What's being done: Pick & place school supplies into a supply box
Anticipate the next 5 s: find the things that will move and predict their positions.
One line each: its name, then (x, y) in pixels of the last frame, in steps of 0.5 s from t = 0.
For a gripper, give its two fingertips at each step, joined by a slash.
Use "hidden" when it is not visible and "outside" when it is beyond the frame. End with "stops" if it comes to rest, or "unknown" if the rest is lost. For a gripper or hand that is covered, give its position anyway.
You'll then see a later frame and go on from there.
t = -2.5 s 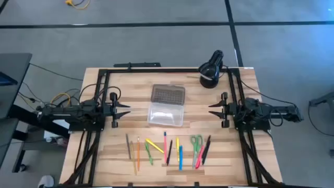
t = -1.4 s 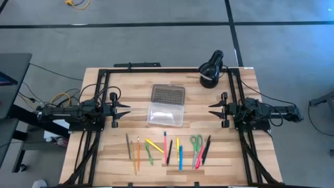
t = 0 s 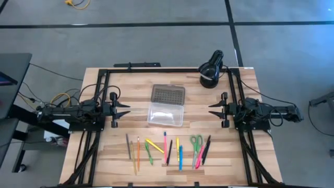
robot's left gripper: (130, 107)/(131, 111) (130, 107)/(131, 111) (130, 104)/(130, 108) (122, 97)/(123, 101) (117, 97)/(118, 102) (150, 114)/(148, 119) (156, 125)/(156, 130) (145, 137)/(147, 141) (129, 142)/(132, 144) (126, 143)/(130, 145) (126, 143)/(129, 145)
robot's right gripper: (208, 111)/(208, 107) (210, 110)/(210, 106) (210, 104)/(210, 100) (219, 101)/(219, 97) (223, 97)/(223, 92) (200, 103)/(200, 98) (193, 122)/(192, 117) (195, 130)/(194, 125) stops

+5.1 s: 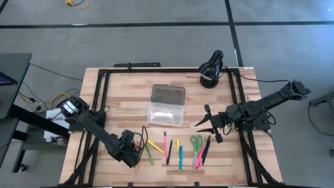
robot's left gripper: (126, 143)/(129, 144) (125, 143)/(128, 144) (126, 145)/(130, 146) (126, 146)/(130, 147) (129, 146)/(130, 147) (130, 141)/(130, 141) (130, 140)/(131, 140) (130, 139)/(130, 139) (128, 132)/(128, 133) (140, 121)/(140, 122) (163, 111)/(163, 111)

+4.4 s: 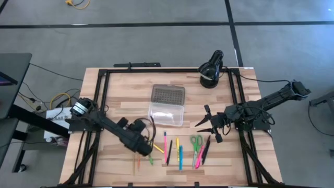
robot's left gripper: (135, 125)/(135, 125) (161, 112)/(161, 113) (162, 111)/(163, 112) (163, 108)/(164, 113) (154, 118)/(155, 123) (143, 121)/(145, 126) (141, 126)/(142, 132) stops
robot's right gripper: (196, 131)/(195, 127) (197, 132)/(195, 127) (197, 132)/(196, 127) (197, 129)/(197, 125) (198, 127)/(198, 123) (197, 124)/(197, 120) (201, 126)/(202, 122) (200, 150)/(200, 146) (203, 157)/(204, 154) (208, 151)/(209, 149) (207, 152)/(210, 149)

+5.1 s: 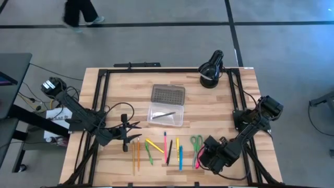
robot's right gripper: (206, 152)/(210, 149) (205, 152)/(210, 149) (206, 153)/(210, 149) (206, 153)/(210, 150) (208, 155)/(211, 151) (215, 156)/(217, 154) (217, 158)/(220, 156) (218, 156)/(218, 156) (220, 153)/(220, 153) (218, 143)/(219, 143) (183, 121)/(183, 120)

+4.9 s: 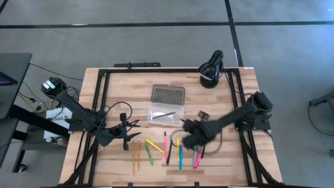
black pen: (190, 126) hidden hidden hidden hidden (165, 123) stops
robot's left gripper: (141, 126)/(142, 132) (140, 126)/(141, 132) (140, 126)/(141, 131) (140, 126)/(141, 131) (140, 126)/(141, 131) (140, 129)/(141, 134) (141, 142)/(141, 147) (140, 143)/(142, 147) (133, 146)/(136, 149) (131, 147)/(134, 151) (129, 148)/(132, 152)
robot's right gripper: (190, 125)/(190, 124) (171, 109)/(171, 109) (169, 113)/(170, 112) (169, 113)/(170, 111) (170, 116)/(171, 111) (178, 119)/(179, 115) (189, 121)/(190, 117) (192, 129)/(193, 125) stops

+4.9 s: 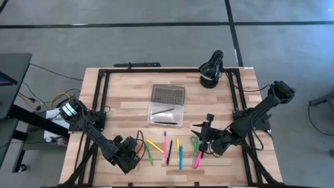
yellow pencil: (134, 158) (134, 158) (133, 158) (133, 155) (135, 149) (145, 136) (162, 116) (166, 112) stops
robot's left gripper: (130, 148)/(133, 151) (127, 150)/(130, 152) (127, 149)/(128, 150) (124, 140)/(124, 140) (126, 131)/(126, 132) (148, 120)/(149, 121) (166, 110)/(166, 110) (170, 107)/(170, 107) (169, 106)/(170, 108) (164, 113)/(165, 117) (155, 116)/(156, 120)
robot's right gripper: (191, 130)/(192, 125) (190, 128)/(192, 123) (190, 128)/(192, 123) (190, 128)/(192, 123) (190, 128)/(192, 123) (190, 128)/(192, 124) (190, 130)/(191, 125) (190, 130)/(191, 125) (190, 130)/(191, 125) (196, 131)/(197, 127) (201, 139)/(203, 137)

